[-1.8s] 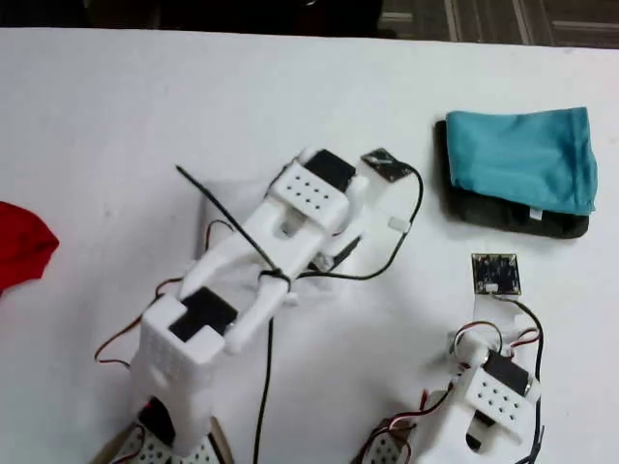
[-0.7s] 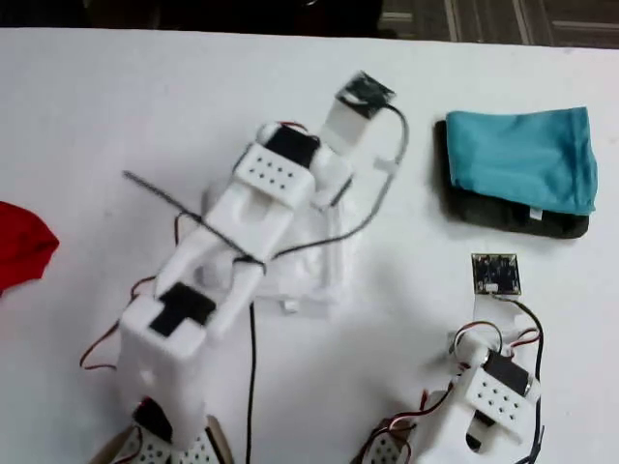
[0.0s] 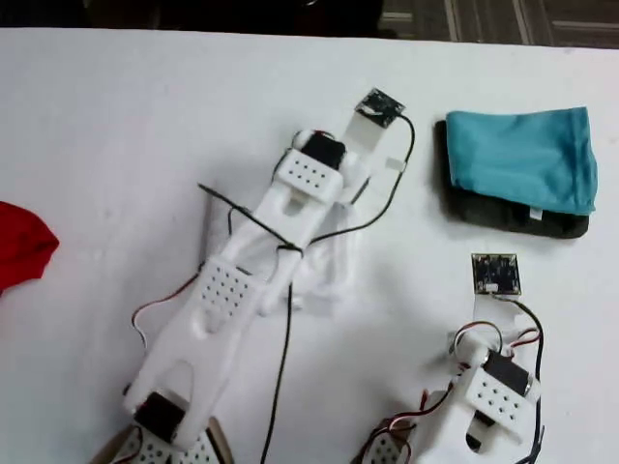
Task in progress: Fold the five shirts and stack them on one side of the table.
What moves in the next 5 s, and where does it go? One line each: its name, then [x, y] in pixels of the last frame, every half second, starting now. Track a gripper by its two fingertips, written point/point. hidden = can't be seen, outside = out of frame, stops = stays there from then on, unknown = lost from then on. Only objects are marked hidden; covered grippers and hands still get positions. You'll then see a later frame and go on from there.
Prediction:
white folded shirt: [279, 242] [279, 242] [279, 242] [279, 242] [279, 242] [279, 242] [279, 242] [279, 242] [279, 242] [276, 241] [340, 192]
left gripper: [317, 208]/[333, 217] [281, 181]/[299, 189] [236, 167]/[256, 173] [153, 212]/[174, 215] [140, 241]/[157, 242] [126, 270]/[140, 269] [122, 285]/[134, 284] [124, 290]/[135, 289] stops
right gripper: [470, 346]/[482, 350] [470, 346]/[482, 350] [470, 345]/[482, 349] [467, 332]/[479, 334] [410, 286]/[423, 285] [352, 240]/[368, 235] [324, 223]/[344, 217] [316, 225]/[342, 218] [313, 236]/[344, 230] [316, 241]/[327, 238] [374, 185]/[384, 181]

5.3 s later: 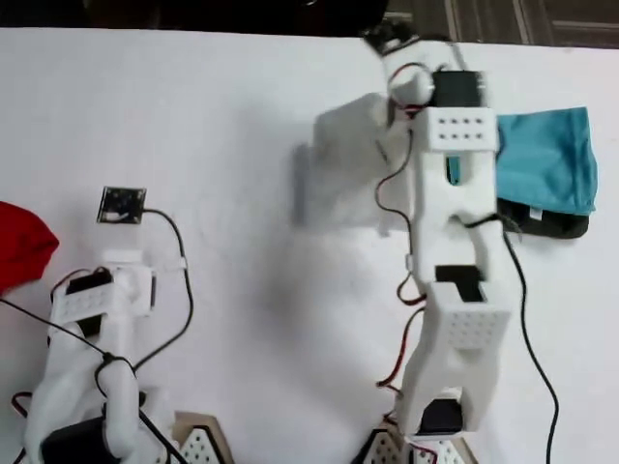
white folded shirt: [378, 163] [472, 122] [508, 138] [516, 145] [519, 146] stops
left gripper: [124, 290]/[135, 289] [124, 290]/[135, 289] [124, 290]/[135, 289] [124, 290]/[135, 289] [124, 290]/[135, 289] [124, 290]/[135, 289] [106, 283]/[120, 280] [15, 267]/[32, 250] [0, 263]/[17, 240] [9, 250]/[29, 232] [45, 210]/[52, 205]
right gripper: [409, 151]/[419, 147] [508, 126]/[517, 125] [560, 140]/[570, 138] [568, 138]/[577, 136] [568, 149]/[583, 149] [568, 160]/[589, 161] [557, 139]/[583, 142] [550, 140]/[576, 143] [519, 186]/[546, 186] [470, 256]/[496, 253] [445, 311]/[468, 306]

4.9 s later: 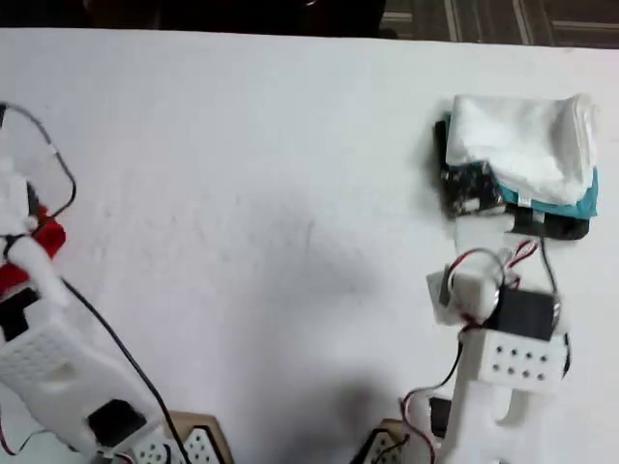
red shirt: [23, 246] [44, 237] [135, 213] [166, 234] [174, 241] [175, 249] [176, 257] [166, 262] stops
left gripper: [27, 221]/[34, 216] [115, 164]/[123, 162] [271, 211]/[278, 215] [278, 242]/[303, 257] [171, 214]/[199, 219] [103, 255]/[130, 256] [51, 318]/[76, 317] [10, 331]/[29, 320] [73, 208]/[102, 195] [113, 162]/[142, 153] [130, 153]/[153, 146]
right gripper: [447, 304]/[471, 300] [435, 336]/[455, 332] [433, 340]/[453, 335] [434, 341]/[453, 336] [434, 341]/[454, 336] [418, 318]/[439, 311] [397, 289]/[421, 280] [326, 277]/[353, 260] [313, 295]/[342, 276] [310, 299]/[338, 279] [310, 298]/[334, 281]

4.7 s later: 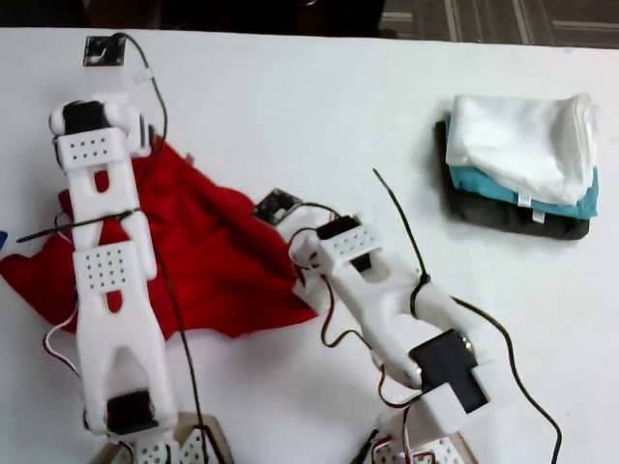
red shirt: [166, 262] [166, 262] [165, 263] [164, 263] [153, 244] [140, 259] [135, 264] [157, 233] [176, 222] [192, 241] [208, 259]
left gripper: [128, 152]/[154, 144] [132, 154]/[152, 148] [137, 156]/[151, 152] [141, 158]/[149, 156] [103, 132]/[110, 130] [81, 188]/[89, 186] [74, 215]/[82, 212] [73, 197]/[80, 194] [74, 195]/[81, 192] [79, 217]/[87, 214] [84, 239]/[92, 236]
right gripper: [310, 299]/[338, 279] [310, 297]/[332, 282] [310, 295]/[326, 284] [310, 293]/[320, 286] [311, 272]/[320, 266] [270, 292]/[285, 279] [254, 281]/[264, 274] [301, 223]/[311, 216] [330, 198]/[339, 191] [332, 225]/[341, 218] [334, 251]/[343, 245]

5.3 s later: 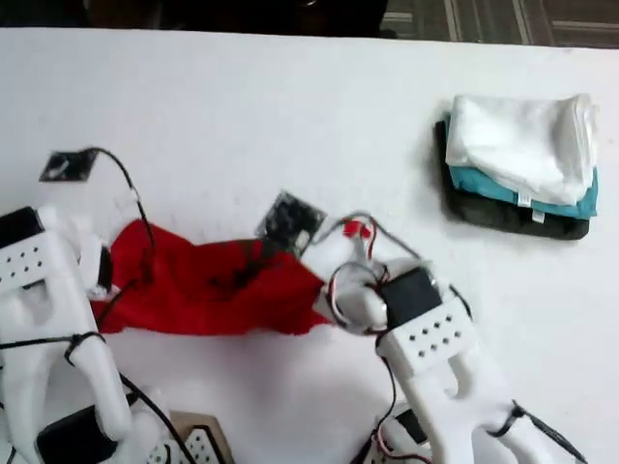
red shirt: [222, 282] [226, 294] [222, 297] [221, 298] [221, 298] [222, 292] [261, 258] [266, 253] stops
left gripper: [99, 291]/[106, 287] [106, 309]/[122, 302] [81, 274]/[110, 257] [93, 253]/[126, 239] [107, 271]/[137, 263] [114, 241]/[124, 238] [112, 205]/[125, 201] [124, 241]/[152, 239] [135, 288]/[167, 290] [142, 316]/[172, 318] [140, 326]/[158, 326]
right gripper: [333, 309]/[342, 303] [336, 337]/[348, 328] [331, 310]/[355, 294] [323, 267]/[351, 250] [313, 284]/[340, 268] [320, 265]/[330, 259] [341, 176]/[350, 171] [345, 175]/[366, 166] [352, 183]/[379, 171] [362, 192]/[389, 180] [370, 205]/[398, 194]

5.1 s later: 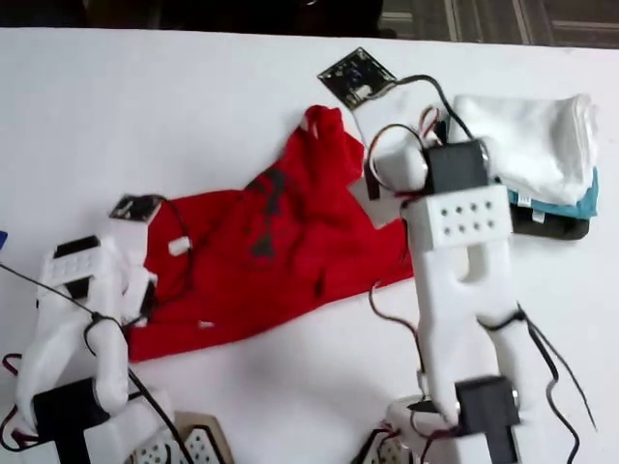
red shirt: [265, 249] [253, 233] stops
left gripper: [136, 322]/[146, 320] [108, 274]/[116, 272] [79, 271]/[99, 261] [90, 308]/[116, 296] [103, 317]/[129, 308] [108, 309]/[132, 302] [119, 299]/[128, 297] stops
right gripper: [372, 211]/[399, 199] [381, 254]/[407, 242] [383, 278]/[409, 266] [384, 281]/[410, 269] [384, 280]/[410, 269] [384, 280]/[410, 269] [373, 278]/[400, 266] [337, 268]/[368, 255] [338, 280]/[370, 266] [336, 290]/[361, 280] [349, 281]/[360, 276]

